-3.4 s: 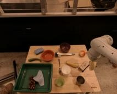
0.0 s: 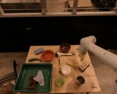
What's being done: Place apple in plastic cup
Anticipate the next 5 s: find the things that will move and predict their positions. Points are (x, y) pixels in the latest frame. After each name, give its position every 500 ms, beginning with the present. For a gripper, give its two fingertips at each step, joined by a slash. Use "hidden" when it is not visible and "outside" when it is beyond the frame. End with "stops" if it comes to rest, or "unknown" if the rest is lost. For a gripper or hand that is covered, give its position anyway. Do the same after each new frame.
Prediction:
red-yellow apple: hidden hidden (82, 54) (82, 54) (82, 53) (82, 53) (81, 53) (81, 52) (81, 52) stops
robot's right gripper: (81, 60)/(76, 50) (83, 58)/(79, 48) (83, 57)/(80, 47) (84, 58)/(81, 48) (84, 58)/(82, 47) (83, 57)/(82, 47) (83, 57)/(82, 47) (81, 58)/(80, 48) (81, 57)/(80, 50) (80, 54)/(80, 53) (80, 54)/(80, 52)

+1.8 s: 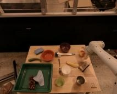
red-yellow apple: (82, 54) (82, 53) (82, 53) (81, 52) (81, 52) (81, 52) (81, 51) (80, 51) (80, 51) (80, 50) (79, 50)
robot's right gripper: (84, 58)/(82, 48) (83, 57)/(82, 47) (82, 57)/(82, 47) (82, 58)/(81, 48) (81, 58)/(80, 48) (80, 55)/(80, 51) (80, 54)/(80, 52) (80, 53)/(80, 52) (80, 52)/(80, 50) (78, 52)/(77, 50) (76, 52)/(75, 50)

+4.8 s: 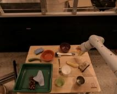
red-yellow apple: (80, 50) (78, 50) (76, 50) (74, 50) (71, 51) (69, 51) (67, 51) (65, 51) (63, 51) (61, 51) (61, 55)
robot's right gripper: (77, 52)/(76, 50) (73, 52)/(72, 50) (71, 53)/(70, 51) (68, 53)/(67, 51) (65, 53)/(64, 52) (63, 53)/(62, 52) (62, 53)/(61, 51) (61, 52)/(60, 51) (60, 51)/(58, 50) (60, 51)/(58, 50) (60, 56)/(58, 55)

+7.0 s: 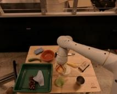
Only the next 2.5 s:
red-yellow apple: (60, 69) (58, 73) (59, 77) (60, 79) (60, 80) (59, 80)
robot's right gripper: (60, 72)/(57, 72) (58, 76)/(55, 76) (59, 80)/(56, 80) (60, 83)/(57, 83) (62, 84)/(54, 85) (66, 84)/(51, 84)

